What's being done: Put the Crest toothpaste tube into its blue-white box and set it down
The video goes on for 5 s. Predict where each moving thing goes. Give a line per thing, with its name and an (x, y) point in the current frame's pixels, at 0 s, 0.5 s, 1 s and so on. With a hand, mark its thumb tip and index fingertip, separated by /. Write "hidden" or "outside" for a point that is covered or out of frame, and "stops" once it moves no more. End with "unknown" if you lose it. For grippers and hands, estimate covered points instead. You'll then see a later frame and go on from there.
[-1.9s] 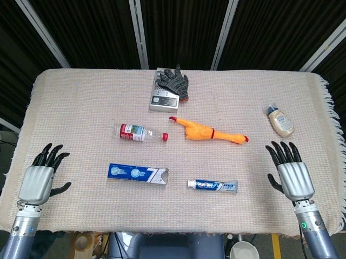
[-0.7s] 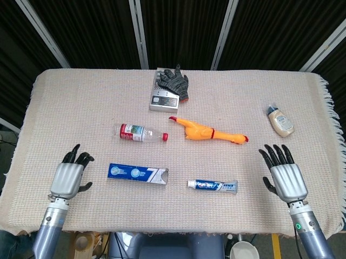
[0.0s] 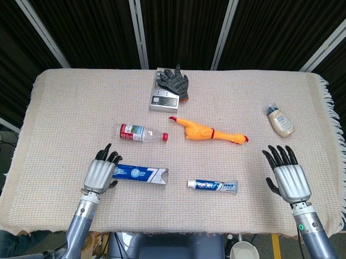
blue-white toothpaste box: (138, 174) (138, 174) (138, 175) (136, 175) (132, 171) (126, 165) (113, 148) (95, 142) (101, 145) (103, 147) (105, 149)
left robot hand: (117, 181)/(122, 159) (129, 182)/(135, 161) (132, 183)/(137, 165) (130, 181)/(133, 165) (126, 178)/(129, 162) (119, 173)/(122, 157) (102, 160)/(103, 141) (87, 154)/(86, 135) (93, 156)/(92, 139) (95, 158)/(95, 140) (96, 160)/(96, 142)
right robot hand: (267, 178)/(263, 151) (269, 179)/(265, 151) (271, 180)/(268, 153) (271, 180)/(267, 153) (271, 179)/(268, 153) (266, 180)/(262, 156) (237, 189)/(230, 168) (218, 200)/(210, 180) (221, 195)/(213, 176) (222, 193)/(215, 176) (222, 194)/(216, 178)

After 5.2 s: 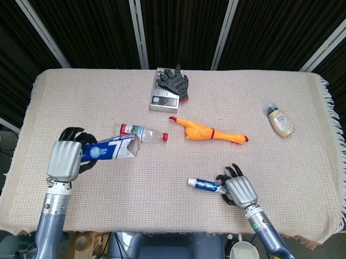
blue-white toothpaste box: (105, 149) (104, 151) (118, 160) (122, 168) (120, 174) (126, 176) (135, 180) (144, 182) stops
Crest toothpaste tube: (212, 186) (211, 185) (216, 179) (219, 170) (218, 161) (205, 179) (180, 192) (171, 189) (171, 190) (170, 192) (171, 193)
left robot hand: (97, 160)/(97, 143) (96, 161)/(95, 144) (111, 172)/(111, 154) (115, 181)/(114, 164) (115, 186)/(113, 171) (120, 186)/(120, 171) (128, 189)/(129, 174) (137, 192)/(139, 176) stops
right robot hand: (222, 194)/(217, 179) (221, 193)/(218, 182) (222, 185)/(221, 176) (220, 176)/(219, 166) (217, 170)/(214, 159) (204, 189)/(200, 179) (178, 200)/(174, 194) (173, 200)/(165, 189) stops

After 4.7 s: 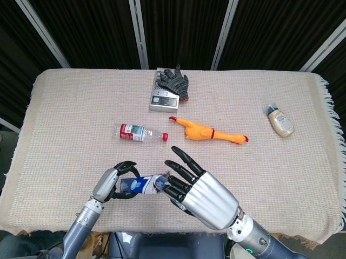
blue-white toothpaste box: (144, 184) (144, 184) (144, 184) (142, 182) (141, 183) (142, 183) (144, 184) (144, 185) (142, 183) (142, 184) (125, 179)
Crest toothpaste tube: (170, 192) (171, 194) (168, 194) (167, 193) (170, 192) (170, 192) (172, 192) (170, 188) (166, 184) (168, 185) (138, 176)
left robot hand: (137, 193)/(139, 177) (136, 192)/(139, 176) (136, 191)/(140, 174) (134, 188)/(137, 172) (134, 190)/(138, 173) (135, 190)/(140, 173) (138, 191)/(143, 173) (139, 192)/(143, 174) (136, 191)/(140, 173) (135, 192)/(139, 174) (120, 190)/(126, 170)
right robot hand: (171, 200)/(164, 188) (172, 201)/(167, 189) (170, 202)/(164, 190) (171, 202)/(165, 190) (172, 201)/(168, 190) (171, 200)/(167, 189) (172, 199)/(168, 187) (177, 197)/(166, 181) (183, 195)/(169, 175) (195, 184)/(182, 165) (206, 177)/(195, 158)

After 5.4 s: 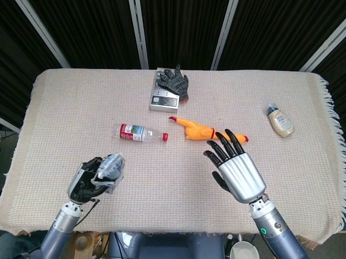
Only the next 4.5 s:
blue-white toothpaste box: (110, 174) (98, 181) (106, 182) (113, 177) (121, 171) (138, 167) (153, 167) (155, 170) stops
Crest toothpaste tube: (110, 168) (93, 177) (107, 180) (112, 176) hidden hidden hidden hidden hidden hidden
left robot hand: (106, 187)/(113, 166) (97, 193)/(110, 169) (101, 192)/(112, 166) (106, 186)/(112, 163) (114, 180)/(114, 165) (132, 174)/(132, 161) (147, 173)/(147, 160) (149, 174)/(152, 157) (131, 176)/(136, 153) (83, 174)/(83, 148)
right robot hand: (214, 172)/(204, 153) (215, 173)/(205, 154) (218, 173)/(209, 154) (219, 175)/(211, 156) (223, 175)/(215, 156) (227, 175)/(219, 156) (230, 175)/(223, 157) (234, 176)/(227, 157) (244, 176)/(238, 156) (263, 166)/(260, 146)

